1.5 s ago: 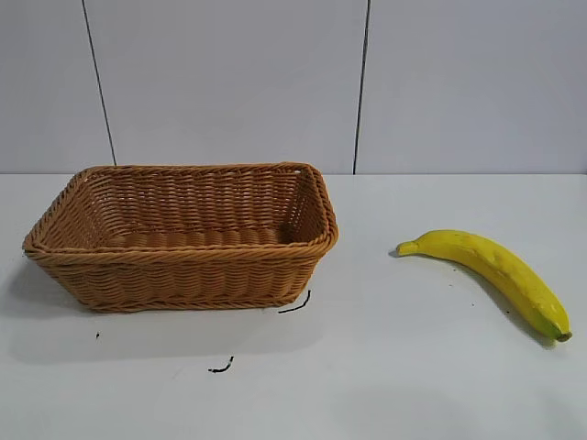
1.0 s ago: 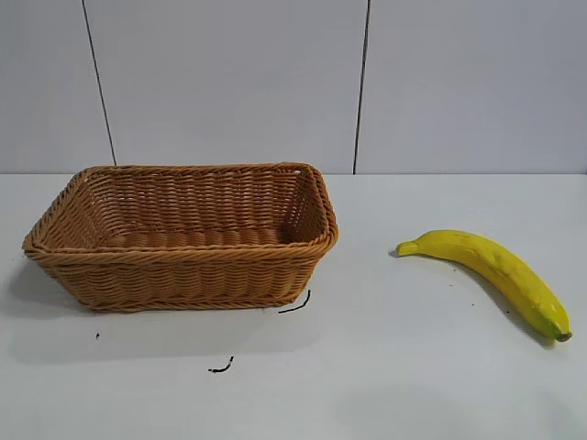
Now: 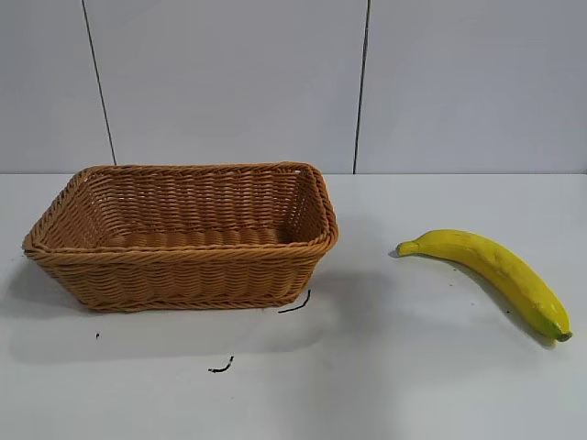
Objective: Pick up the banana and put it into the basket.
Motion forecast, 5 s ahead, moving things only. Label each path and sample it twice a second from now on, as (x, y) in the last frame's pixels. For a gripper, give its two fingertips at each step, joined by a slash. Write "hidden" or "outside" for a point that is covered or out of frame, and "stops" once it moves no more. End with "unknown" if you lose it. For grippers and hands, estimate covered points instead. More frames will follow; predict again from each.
yellow banana: (496, 270) (496, 270) (496, 270) (496, 270) (496, 270) (496, 270) (495, 272) (466, 231) (402, 134) (334, 98) (258, 139)
black robot gripper: outside (561, 170)/(585, 161) (511, 218)/(581, 206) (485, 248)/(558, 236) (468, 264)/(536, 245) (462, 270)/(532, 252) (471, 282)/(527, 266) (458, 239)/(496, 222) (397, 143)/(434, 123) (328, 110)/(365, 89) (249, 154)/(284, 135)

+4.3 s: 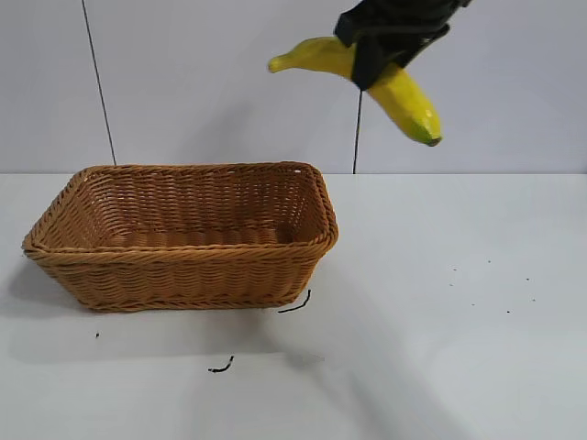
yellow banana: (367, 80) (291, 121) (216, 161) (186, 211) (183, 233) stops
black robot gripper: (363, 90)/(400, 68) (284, 135)/(320, 115) (204, 179)/(239, 162) (183, 168)/(240, 144) (294, 125)/(370, 105) (458, 113)/(543, 108) (505, 119)/(584, 116) outside outside outside outside

